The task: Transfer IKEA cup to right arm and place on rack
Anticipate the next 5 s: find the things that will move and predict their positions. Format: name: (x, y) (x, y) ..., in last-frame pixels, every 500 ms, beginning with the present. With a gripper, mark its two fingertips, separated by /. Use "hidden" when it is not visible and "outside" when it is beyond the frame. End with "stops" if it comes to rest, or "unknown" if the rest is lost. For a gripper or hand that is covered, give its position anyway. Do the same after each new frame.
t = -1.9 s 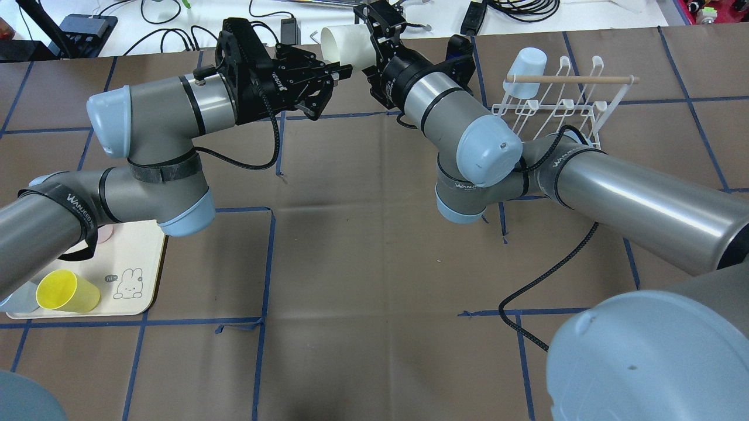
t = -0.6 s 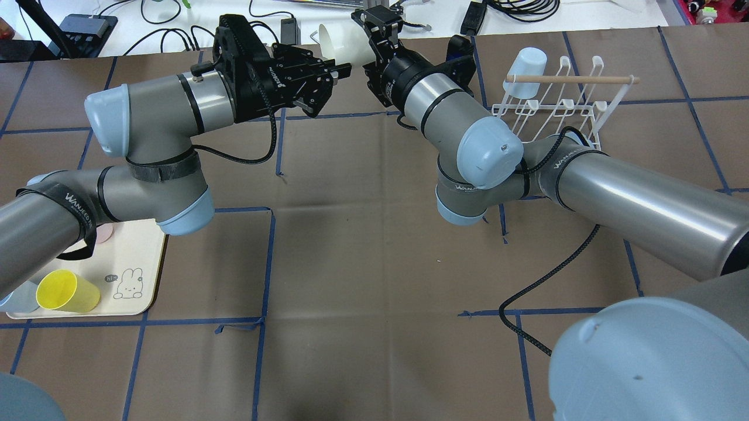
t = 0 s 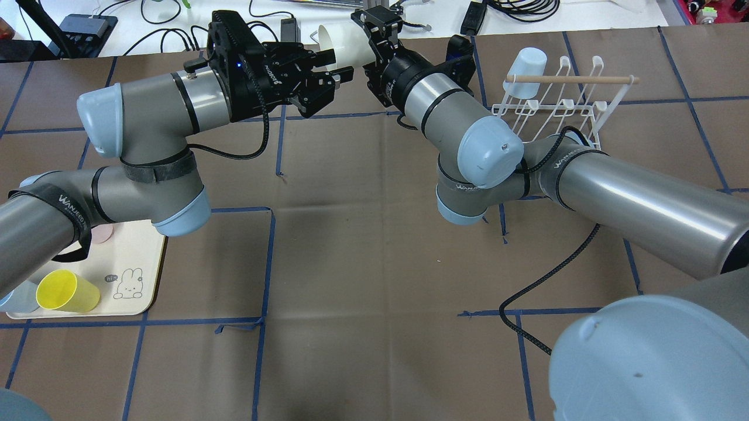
white plastic cup: (346, 43) (360, 37) (402, 19) (470, 21) (540, 25) (595, 31) (604, 30) (613, 30) (612, 34) (605, 42) (598, 49)
robot's left gripper: (340, 56)/(352, 71) (301, 52)/(319, 71) (246, 49)/(275, 70) (212, 56)/(249, 63) (202, 77)/(240, 67) (195, 92)/(243, 84) (190, 114)/(245, 113) (186, 119)/(242, 119) (159, 116)/(216, 115) (161, 119)/(218, 116) (178, 121)/(234, 118)
robot's right gripper: (357, 16)/(359, 52) (367, 9)/(368, 45) outside/(416, 19) outside outside outside/(640, 2) (617, 6)/(652, 3) (612, 2)/outside (595, 11)/(628, 5) (584, 25)/(616, 20) (580, 39)/(611, 34)

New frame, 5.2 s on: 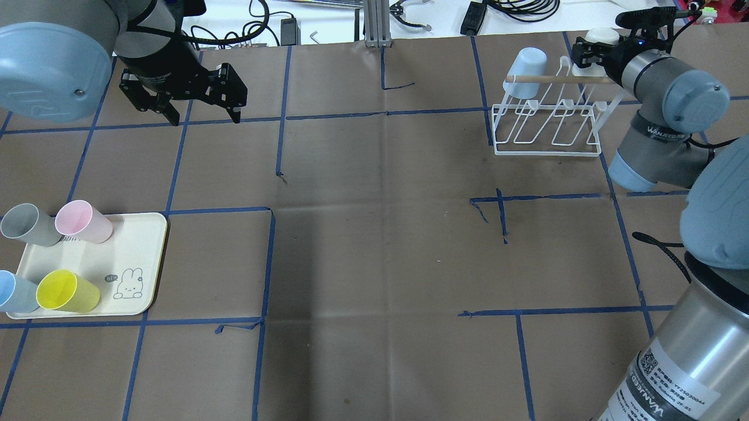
white plastic cup: (594, 53) (592, 61) (586, 76) (586, 76) (586, 76) (586, 76) (586, 76) hidden hidden hidden hidden
robot's right gripper: (580, 41)/(610, 37) (578, 42)/(617, 38) (579, 38)/(623, 33) (588, 18)/(634, 13) (583, 18)/(629, 15) (550, 47)/(596, 46) (515, 82)/(562, 82) (499, 107)/(554, 108) (504, 136)/(563, 135) (505, 130)/(563, 128) (505, 128)/(564, 127)

